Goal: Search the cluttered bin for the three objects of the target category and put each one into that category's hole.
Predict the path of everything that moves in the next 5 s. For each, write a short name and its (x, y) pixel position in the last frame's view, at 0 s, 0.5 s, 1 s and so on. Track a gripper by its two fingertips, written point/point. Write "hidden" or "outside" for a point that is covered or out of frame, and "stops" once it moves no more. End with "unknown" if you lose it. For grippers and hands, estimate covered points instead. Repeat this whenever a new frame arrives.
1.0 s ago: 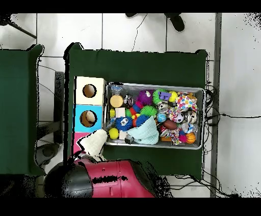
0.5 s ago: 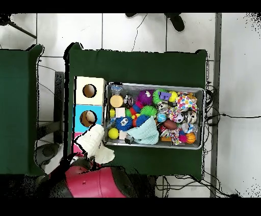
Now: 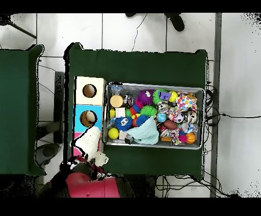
white cloth: (91, 146) (104, 143) (132, 146) (154, 147) (153, 149) (157, 153) (164, 153) (178, 157) (179, 148) (164, 132) (166, 121)
gripper: (94, 157)/(95, 157) (107, 154)/(109, 154) (136, 156)/(137, 157) (157, 155)/(158, 156) (157, 157)/(159, 158) (163, 160)/(164, 161) (170, 160)/(171, 160) (184, 164)/(185, 164) (184, 153)/(185, 154) (170, 134)/(171, 134) (172, 125)/(173, 126)

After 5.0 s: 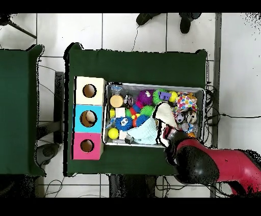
white cloth: (166, 121) (175, 124) (201, 149) (186, 161) (184, 149) (186, 139) (203, 145) (217, 153) (222, 157) (224, 159) (221, 159)
gripper: (172, 125)/(173, 126) (186, 130)/(187, 130) (209, 158)/(210, 159) (189, 170)/(190, 170) (186, 157)/(187, 157) (190, 144)/(191, 145) (209, 153)/(211, 153) (225, 164)/(226, 165) (228, 168)/(230, 169) (231, 170)/(232, 171) (226, 170)/(227, 170)

